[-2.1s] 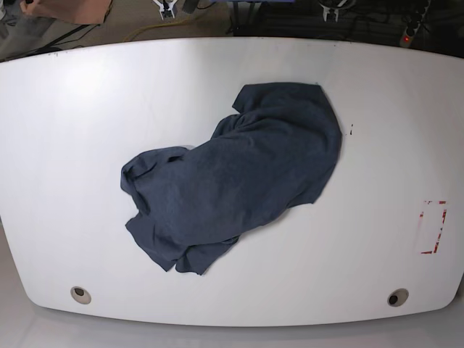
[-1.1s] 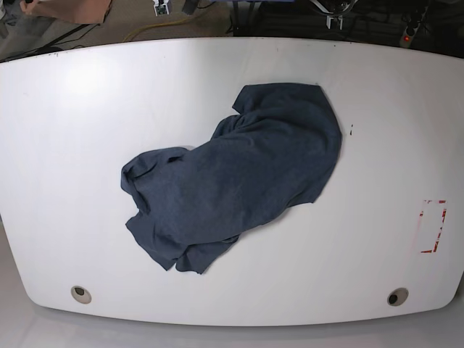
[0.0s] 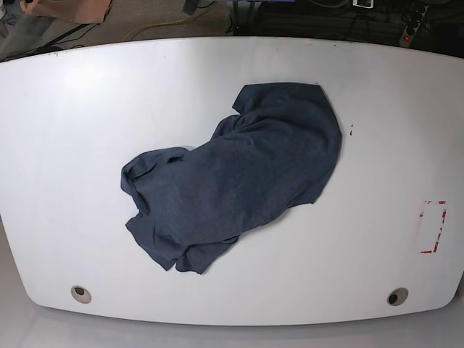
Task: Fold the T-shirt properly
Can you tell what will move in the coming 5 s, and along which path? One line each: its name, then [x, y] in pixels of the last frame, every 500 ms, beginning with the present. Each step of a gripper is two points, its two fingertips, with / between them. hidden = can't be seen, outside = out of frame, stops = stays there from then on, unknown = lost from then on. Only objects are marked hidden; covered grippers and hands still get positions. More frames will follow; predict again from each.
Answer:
dark blue T-shirt: [233, 177] [233, 177] [233, 177] [233, 177] [233, 178] [239, 181] [280, 164] [299, 156] [299, 156] [300, 164] [302, 205]
robot's left gripper: [359, 4]/[349, 3] [356, 51]/[344, 49] [352, 91]/[328, 88] [341, 99]/[320, 96] [319, 110]/[309, 109] [332, 116]/[331, 116] [397, 104]/[396, 104] [410, 96]/[410, 96] [410, 99]/[409, 99] [410, 99]/[409, 99] [431, 135]/[431, 136]
robot's right gripper: outside [164, 19]/[145, 22] [169, 33]/[150, 35] [171, 37]/[151, 38] [170, 59]/[151, 60] [174, 93]/[154, 97] [180, 163]/[160, 172] [217, 206]/[201, 218] [251, 204]/[228, 218] [255, 198]/[247, 203] [234, 241]/[233, 241]

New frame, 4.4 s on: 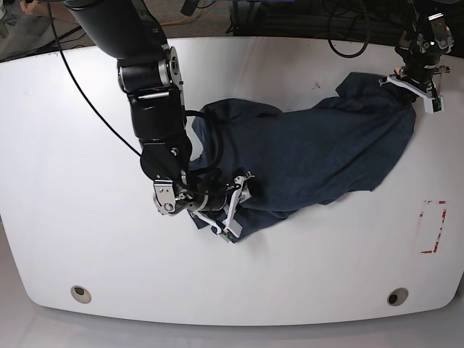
dark blue T-shirt: [300, 156] [302, 196] [303, 237] [307, 288] [303, 259] [294, 195] [289, 167] [284, 145] stops
robot's left gripper: [410, 99]/[409, 99] [422, 124]/[422, 124] [453, 215]/[452, 215] outside outside [438, 149]/[437, 149] [435, 113]/[434, 113] [423, 97]/[422, 97] stops
robot's right gripper: [259, 196]/[241, 205] [242, 228]/[241, 228] [211, 328]/[210, 329] outside [176, 320]/[175, 321] [177, 177]/[176, 178] [185, 114]/[185, 115] [195, 76]/[174, 88] [198, 105]/[174, 120] [211, 140]/[188, 156] [239, 128]/[219, 148]

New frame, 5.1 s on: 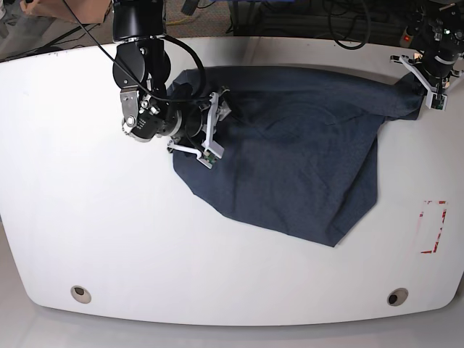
dark blue T-shirt: [286, 144] [286, 141] [291, 130] [291, 129] [290, 143] [289, 161] [290, 194] [312, 273] [301, 293] [277, 250] [251, 196]
robot's left gripper: [422, 97]/[422, 96] [423, 97]/[422, 97] [416, 98]/[415, 98] [416, 98]/[415, 98] [415, 97]/[414, 97] [419, 147]/[418, 147] [446, 233]/[445, 233] outside outside [366, 214]/[365, 214] [346, 131]/[338, 126]
robot's right gripper: [238, 122]/[218, 140] [240, 103]/[220, 119] [246, 90]/[227, 106] [263, 75]/[246, 94] [255, 90]/[252, 94] [234, 147]/[233, 147] [210, 241]/[209, 242] outside outside [116, 224]/[116, 224] [128, 168]/[127, 168]

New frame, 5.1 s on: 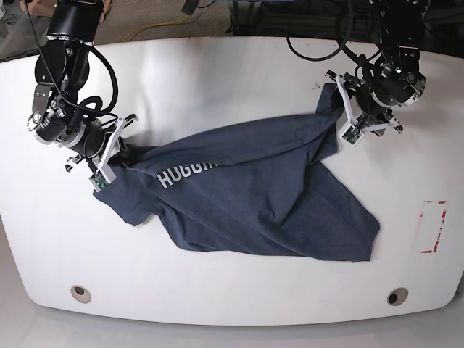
dark blue T-shirt: [248, 189] [248, 183] [248, 183] [248, 183] [248, 183] [250, 199] [258, 246] [266, 293] [271, 288] [267, 181] [263, 132]
robot's left gripper: [350, 129]/[334, 118] [376, 150]/[344, 132] [407, 182]/[380, 185] [377, 198]/[354, 206] [349, 217]/[327, 227] [345, 210]/[344, 210] [391, 230]/[390, 230] [455, 285]/[454, 285] outside [426, 199]/[425, 199] [413, 136]/[396, 129]
robot's right gripper: [129, 166]/[129, 166] [140, 163]/[139, 164] [140, 163]/[139, 163] [140, 163]/[139, 163] [140, 158]/[139, 158] [125, 162]/[125, 162] [102, 206]/[101, 206] [77, 306]/[76, 306] outside [105, 212]/[104, 212] [115, 130]/[115, 130]

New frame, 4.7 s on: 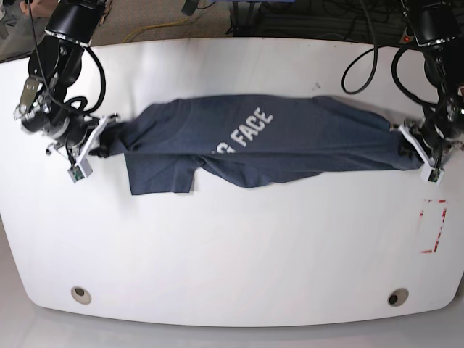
dark blue T-shirt: [261, 139] [264, 125] [267, 120] [268, 118] [268, 118] [268, 118] [270, 118] [272, 117] [274, 116] [274, 115] [271, 125]
robot's left gripper: [417, 165]/[405, 163] [415, 119]/[392, 108] [410, 108]/[387, 95] [423, 134]/[399, 120] [452, 147]/[427, 137] outside/[448, 150] [434, 165]/[416, 171] [428, 156]/[410, 161] [436, 146]/[418, 148] [434, 136]/[415, 135] [411, 142]/[409, 142]
robot's right gripper: [109, 159]/[108, 159] [117, 118]/[116, 118] [129, 105]/[101, 111] [122, 144]/[95, 146] [123, 144]/[100, 143] [153, 151]/[131, 151] [162, 147]/[161, 148] [162, 148]/[160, 148] [162, 148]/[161, 148] [163, 148]/[161, 149] [157, 157]/[156, 157]

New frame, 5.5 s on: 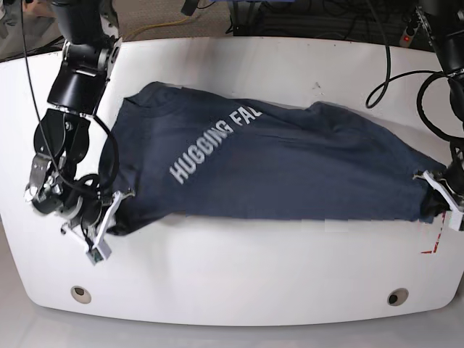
dark blue T-shirt: [257, 159] [260, 172] [262, 185] [264, 197] [260, 161] [265, 156] [265, 155] [265, 155] [265, 155] [274, 161] [279, 164]
robot's left gripper: [426, 213]/[424, 213] outside outside [429, 193]/[427, 192] [422, 143]/[420, 142] [431, 139]/[405, 125] [416, 182]/[390, 173] [379, 193]/[355, 188] [350, 199]/[327, 193] [336, 193]/[334, 193] [363, 198]/[357, 196]
robot's right gripper: [124, 227]/[123, 227] [83, 340]/[82, 340] [74, 327]/[73, 327] [98, 195]/[97, 196] [119, 123]/[118, 124] [128, 119]/[127, 119] [130, 121]/[129, 121] [133, 125]/[132, 125] stops

